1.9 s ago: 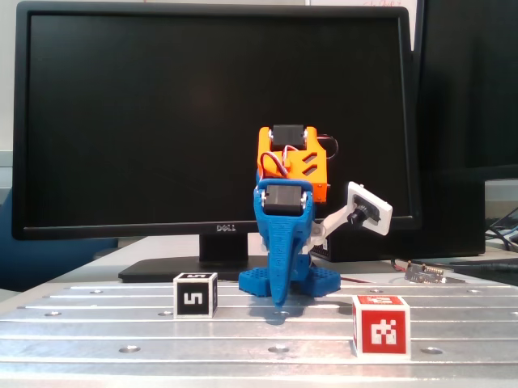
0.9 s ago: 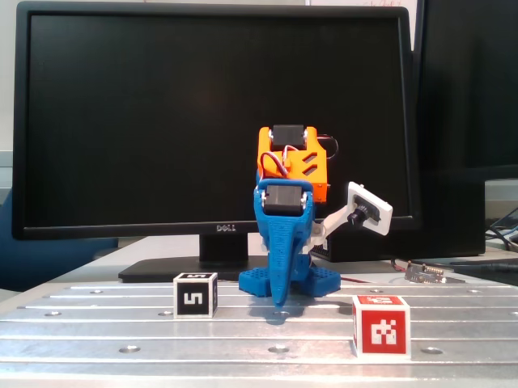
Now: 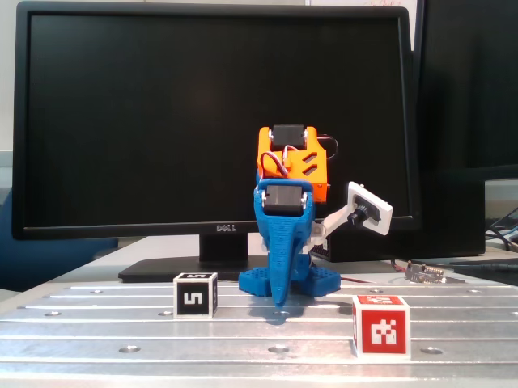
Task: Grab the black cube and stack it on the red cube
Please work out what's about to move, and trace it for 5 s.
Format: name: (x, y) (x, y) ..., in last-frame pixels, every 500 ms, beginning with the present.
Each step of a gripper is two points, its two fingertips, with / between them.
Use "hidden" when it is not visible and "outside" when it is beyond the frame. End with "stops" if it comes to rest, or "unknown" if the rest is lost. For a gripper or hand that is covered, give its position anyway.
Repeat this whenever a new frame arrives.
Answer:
blue gripper: (278, 306)/(279, 304) (278, 301)/(279, 299) (267, 267)/(270, 265) (240, 242)/(245, 242) (212, 238)/(220, 241) (209, 246)/(218, 248) (187, 260)/(216, 260) (164, 262)/(222, 268) (159, 279)/(223, 283) (162, 295)/(226, 299) (167, 299)/(227, 302)

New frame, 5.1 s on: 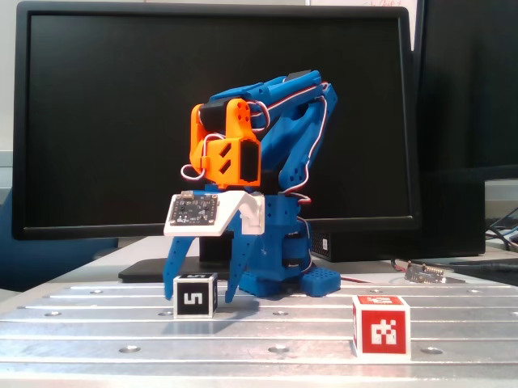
black cube: (195, 295) (204, 295) (204, 295) (203, 267) (223, 230) (272, 237) (321, 243) (361, 250) (368, 261) (374, 271) (378, 276)
blue gripper: (168, 299)/(227, 302) (182, 302)/(227, 302) (182, 302)/(227, 302) (180, 274)/(226, 274) (198, 238)/(246, 239) (245, 246)/(296, 245) (292, 254)/(347, 251) (330, 262)/(388, 258) (336, 273)/(395, 269) (341, 283)/(401, 281) (345, 287)/(406, 285)

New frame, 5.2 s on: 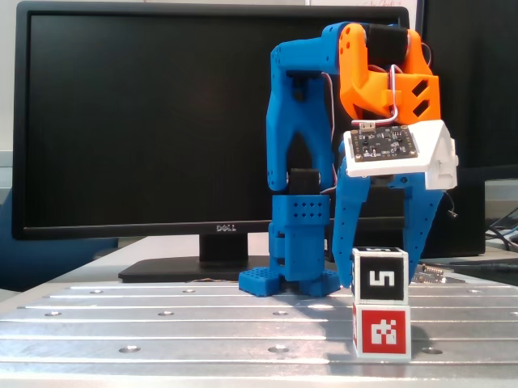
blue gripper: (346, 287)/(407, 285) (322, 267)/(400, 266) (299, 247)/(393, 247) (269, 223)/(375, 226) (232, 186)/(324, 207) (269, 172)/(306, 208) (286, 191)/(297, 221) (290, 233)/(293, 244) (283, 267)/(285, 271) (272, 300)/(275, 299) (273, 305)/(276, 303)

